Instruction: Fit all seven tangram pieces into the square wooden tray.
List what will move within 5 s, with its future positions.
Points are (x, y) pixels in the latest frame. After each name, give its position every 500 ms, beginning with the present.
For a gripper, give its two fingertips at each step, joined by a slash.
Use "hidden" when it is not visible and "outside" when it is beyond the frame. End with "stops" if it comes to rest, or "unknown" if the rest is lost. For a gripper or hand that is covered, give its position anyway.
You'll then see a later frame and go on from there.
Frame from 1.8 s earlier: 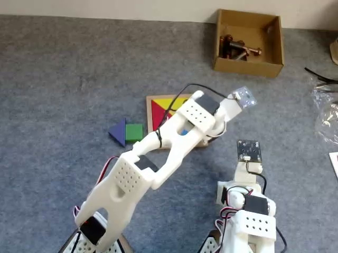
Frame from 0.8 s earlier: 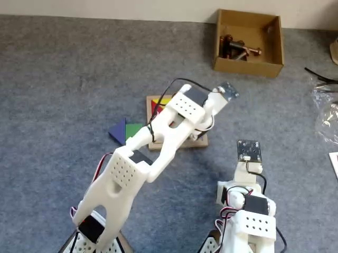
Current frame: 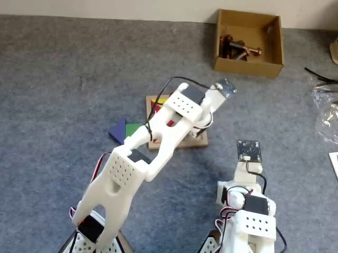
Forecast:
left gripper: (181, 122)/(185, 126) (182, 122)/(186, 126) (182, 116)/(186, 120) (182, 111)/(186, 115) (179, 114)/(183, 117) (178, 116)/(183, 120) (183, 117)/(187, 120) (185, 116)/(188, 120) (185, 113)/(189, 116) (182, 109)/(185, 112) (167, 110)/(169, 116)

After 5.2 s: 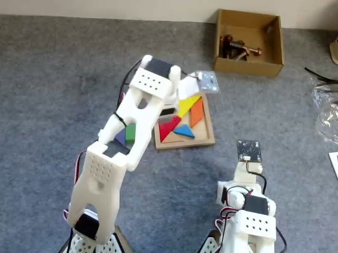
orange parallelogram: (196, 112) (196, 112) (196, 112) (196, 112) hidden hidden hidden hidden hidden (199, 105) (199, 105)
small light blue triangle: (184, 132) (184, 132) (184, 132) (184, 132) (184, 132) hidden hidden hidden hidden (188, 120) (188, 120)
small tan triangle: (172, 138) (172, 138) (172, 138) (172, 138) (172, 138) (173, 138) (173, 138) (176, 137) (178, 136) stops
left gripper: (158, 112)/(158, 120) (175, 120)/(173, 138) (183, 121)/(180, 138) (185, 122)/(182, 139) (186, 122)/(184, 137) (187, 120)/(186, 133) (187, 119)/(188, 129) (184, 113)/(187, 122) (181, 107)/(186, 115) (176, 102)/(182, 109) (159, 105)/(165, 112)

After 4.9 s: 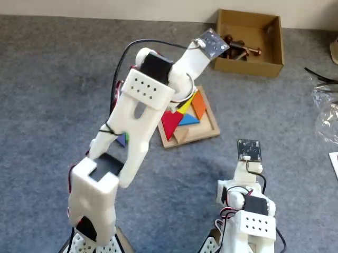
left gripper: (164, 99)/(170, 106) (138, 131)/(144, 137) (112, 162)/(118, 169) (99, 184)/(106, 188) (99, 192)/(107, 195) (101, 195)/(108, 198) (101, 196)/(108, 199) (94, 195)/(102, 196) (87, 193)/(95, 193) stops
right gripper: (232, 197)/(239, 198) (232, 197)/(239, 198) (232, 197)/(239, 198) (235, 198)/(241, 198) (240, 194)/(247, 195) (244, 190)/(250, 191) (246, 188)/(253, 189) (249, 177)/(255, 178) (238, 157)/(244, 157) (213, 142)/(218, 139) (195, 139)/(201, 135)

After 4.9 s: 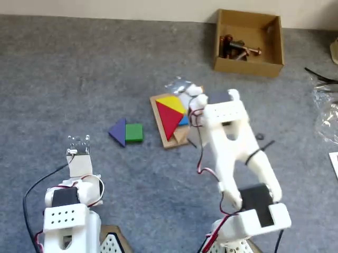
right gripper: (198, 139)/(203, 135) (187, 140)/(191, 136) (179, 139)/(183, 135) (184, 131)/(188, 127) (188, 124)/(193, 120) (191, 124)/(195, 119) (193, 123)/(197, 118) (194, 123)/(198, 118) (193, 126)/(195, 121) (189, 130)/(189, 124) (186, 131)/(187, 126)

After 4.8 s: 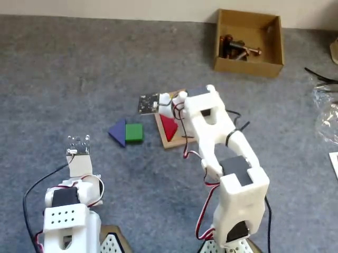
right gripper: (186, 132)/(186, 126) (187, 130)/(187, 124) (188, 127)/(189, 122) (188, 127)/(189, 121) (188, 128)/(188, 123) (187, 130)/(186, 124) (188, 127)/(187, 122) (190, 125)/(188, 120) (190, 122)/(188, 118) (188, 120)/(183, 117) (186, 119)/(182, 117)

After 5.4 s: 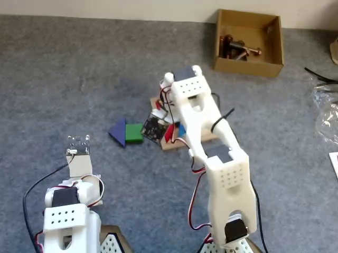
small light blue triangle: (184, 128) (182, 125) (188, 123) (192, 124) (192, 125) (192, 125) (192, 126) (191, 129) stops
right gripper: (186, 121)/(181, 118) (185, 118)/(180, 115) (192, 117)/(187, 114) (195, 115)/(190, 113) (195, 116)/(189, 115) (193, 118)/(188, 116) (193, 117)/(187, 116) (189, 118)/(184, 117) (187, 119)/(182, 118) (187, 118)/(182, 117) (201, 102)/(198, 98)

